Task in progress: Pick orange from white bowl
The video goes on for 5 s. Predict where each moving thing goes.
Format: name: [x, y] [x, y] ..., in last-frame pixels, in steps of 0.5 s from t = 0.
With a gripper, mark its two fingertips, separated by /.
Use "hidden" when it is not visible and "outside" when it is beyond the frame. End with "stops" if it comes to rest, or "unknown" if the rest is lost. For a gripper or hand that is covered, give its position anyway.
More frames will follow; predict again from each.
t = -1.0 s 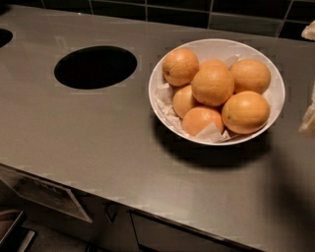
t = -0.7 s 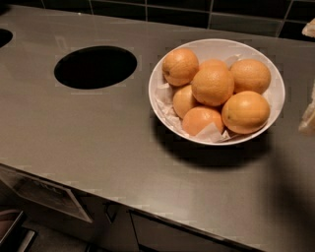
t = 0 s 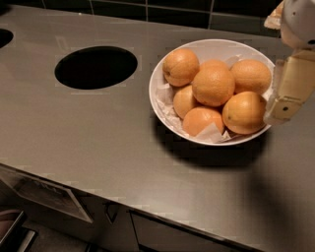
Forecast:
robot gripper: [272, 121]/[267, 25] [252, 117]/[249, 28] [233, 113]/[230, 31] [218, 112]/[216, 38] [212, 117]/[210, 51] [211, 116]/[210, 58] [212, 115]/[214, 61] [208, 112]/[214, 62] [205, 107]/[213, 66] [204, 106]/[213, 67] [204, 105]/[213, 69]

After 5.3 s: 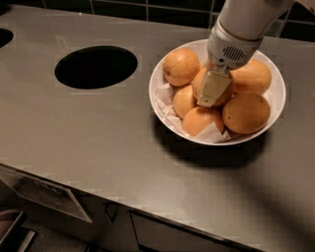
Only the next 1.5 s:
orange: [213, 86] [214, 85] [219, 78] [219, 76]
robot gripper: [204, 104]/[213, 70] [205, 103]/[215, 68] [211, 97]/[217, 59] [213, 94]/[214, 55]

